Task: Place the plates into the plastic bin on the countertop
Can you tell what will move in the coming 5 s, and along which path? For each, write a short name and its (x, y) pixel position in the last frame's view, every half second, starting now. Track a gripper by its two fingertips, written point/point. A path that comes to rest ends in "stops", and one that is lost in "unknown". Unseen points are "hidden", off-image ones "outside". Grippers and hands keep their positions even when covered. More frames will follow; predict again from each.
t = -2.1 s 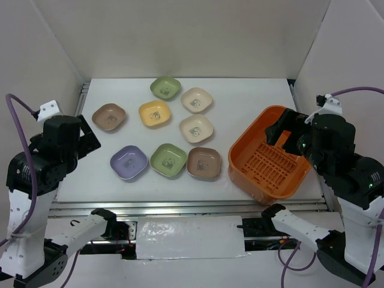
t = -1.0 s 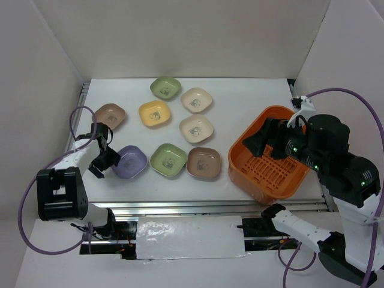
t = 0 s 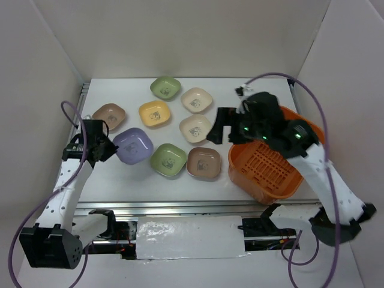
purple plate: (133, 146) (158, 143) (178, 139) (257, 118) (274, 130) (277, 140) (277, 141) hidden (277, 141) stops
green plate: (169, 160) (169, 160) (169, 160) (169, 160) (169, 160) (169, 160) (168, 158) (167, 152) (167, 143) (219, 134) (289, 127)
robot's left gripper: (115, 151)/(115, 151) (140, 138)/(140, 138) (137, 139)/(156, 129) (133, 141)/(152, 130) (137, 154)/(156, 146) (138, 163)/(158, 155) (149, 167)/(156, 165) (151, 152)/(151, 152) (149, 144)/(150, 144) (125, 134)/(146, 126) (142, 153)/(162, 146)
robot's right gripper: (206, 135)/(227, 134) (171, 138)/(189, 136) (190, 132)/(190, 132) (285, 131)/(285, 131) (289, 141)/(289, 141) (276, 127)/(287, 145) (247, 104)/(262, 121) (181, 139)/(203, 138) (178, 147)/(187, 144) (239, 126)/(241, 127) (291, 146)/(292, 148)

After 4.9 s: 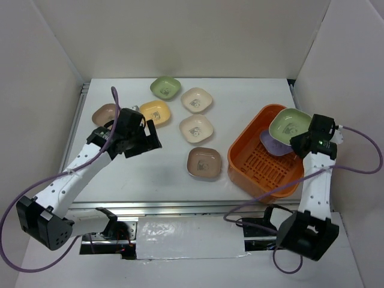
green plate: (290, 127) (284, 131) (279, 140) (279, 140) (279, 140) (279, 140) (279, 140) (279, 140) (279, 140) hidden hidden
brown plate: (204, 163) (204, 163) (204, 163) (204, 163) (204, 163) (200, 164) (169, 174) (229, 125) (270, 132) (272, 135) (274, 137)
robot's left gripper: (140, 152)/(161, 145) (146, 151)/(165, 145) (146, 151)/(167, 145) (134, 147)/(155, 138) (115, 153)/(135, 141) (111, 156)/(132, 145) (103, 152)/(124, 139) (103, 150)/(123, 136) (114, 151)/(135, 141) stops
robot's right gripper: (293, 144)/(294, 146) (284, 141)/(285, 149) (275, 95)/(281, 117) (193, 145)/(214, 150) (183, 173)/(202, 169) (182, 173)/(189, 170) (156, 187)/(156, 187) (213, 108)/(213, 108) (264, 127)/(264, 127) (258, 120)/(277, 127) (213, 102)/(236, 105)

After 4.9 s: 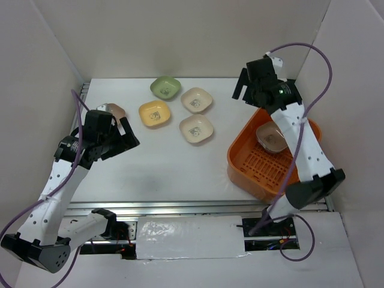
cream plate: (196, 129) (196, 129) (196, 129) (175, 133) (220, 106) (286, 129) (281, 133) (274, 136) stops
robot's left gripper: (118, 151)/(138, 141) (114, 149)/(136, 140) (114, 157)/(135, 149) (112, 151)/(134, 143) (98, 141)/(121, 131) (110, 150)/(132, 141) (114, 150)/(135, 142) (110, 150)/(131, 139) (96, 141)/(103, 122) (104, 135)/(107, 123) (104, 124)/(104, 124)
robot's right gripper: (239, 95)/(262, 102) (176, 129)/(195, 127) (179, 135)/(193, 134) (173, 146)/(173, 146) (195, 91)/(195, 91) (275, 120)/(275, 120) (269, 121)/(270, 122) (253, 77)/(272, 91) (209, 124)/(224, 125) (205, 139)/(218, 136) (197, 127)/(214, 126)

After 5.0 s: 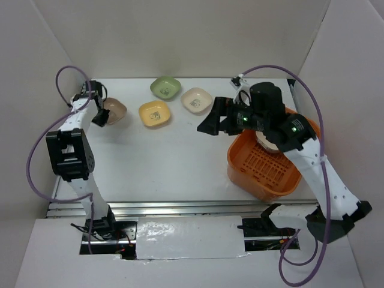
brown plate: (112, 111) (150, 120) (195, 116) (245, 102) (269, 116) (274, 132) (274, 134) (274, 134) (274, 134) (274, 134) hidden
yellow plate: (155, 113) (155, 113) (155, 113) (155, 113) (155, 113) (155, 113) (155, 113) (163, 122) (174, 129) (246, 120) (268, 128)
robot's left gripper: (104, 124)/(105, 124) (144, 132)/(144, 132) (150, 134)/(157, 132) (123, 121)/(143, 108) (133, 130)/(153, 122) (129, 127)/(147, 118) (139, 120)/(147, 115) (145, 127)/(145, 127) (161, 127)/(161, 127) (124, 118)/(146, 109) (135, 130)/(155, 123)
robot's right gripper: (197, 127)/(214, 126) (179, 107)/(201, 109) (189, 122)/(189, 122) (265, 107)/(265, 107) (292, 128)/(292, 128) (288, 105)/(304, 121) (244, 102)/(261, 113) (204, 114)/(223, 118) (190, 127)/(194, 127) (259, 121)/(259, 121) (290, 125)/(299, 135)

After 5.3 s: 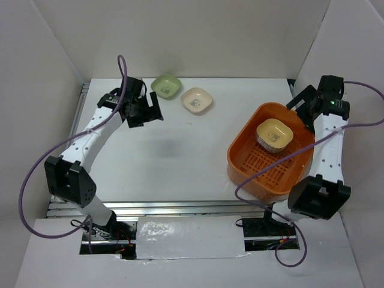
cream plate: (197, 100) (197, 100) (197, 100) (194, 100) (190, 104) (197, 115) (245, 124) (276, 132) stops
robot's left gripper: (143, 125)/(163, 118) (167, 125)/(177, 111) (188, 112)/(194, 102) (181, 118)/(181, 118) (171, 117)/(171, 117) (158, 125)/(177, 121) (117, 113)/(137, 101) (132, 125)/(151, 117) (136, 124)/(149, 111) (151, 112)/(157, 97) (158, 101)/(159, 99)
robot's right gripper: (290, 109)/(305, 126) (245, 122)/(258, 133) (241, 133)/(253, 142) (236, 122)/(250, 132) (210, 98)/(230, 105) (201, 120)/(201, 120) (285, 132)/(285, 132) (286, 124)/(300, 141) (262, 106)/(275, 121) (237, 125)/(247, 135) (233, 129)/(244, 138)

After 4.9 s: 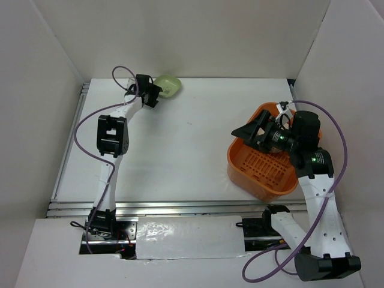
green plate: (167, 86) (159, 90) (164, 89) (172, 87) (173, 91) (172, 98) (172, 111) (203, 124) (259, 123) (277, 126) (277, 132)
robot's left gripper: (157, 102)/(161, 91) (160, 98)/(160, 98) (156, 100)/(162, 90) (158, 98)/(165, 88) (163, 95)/(163, 95) (161, 87)/(161, 87) (158, 113)/(158, 112) (146, 121)/(167, 121) (102, 120)/(126, 112) (120, 133)/(143, 129) (102, 123)/(127, 117)
robot's right gripper: (233, 131)/(244, 140) (232, 126)/(244, 135) (228, 130)/(239, 137) (227, 131)/(240, 139) (227, 131)/(239, 139) (220, 109)/(237, 117) (200, 108)/(219, 110) (190, 127)/(190, 127) (274, 134)/(274, 134) (283, 127)/(294, 141) (283, 104)/(303, 120)

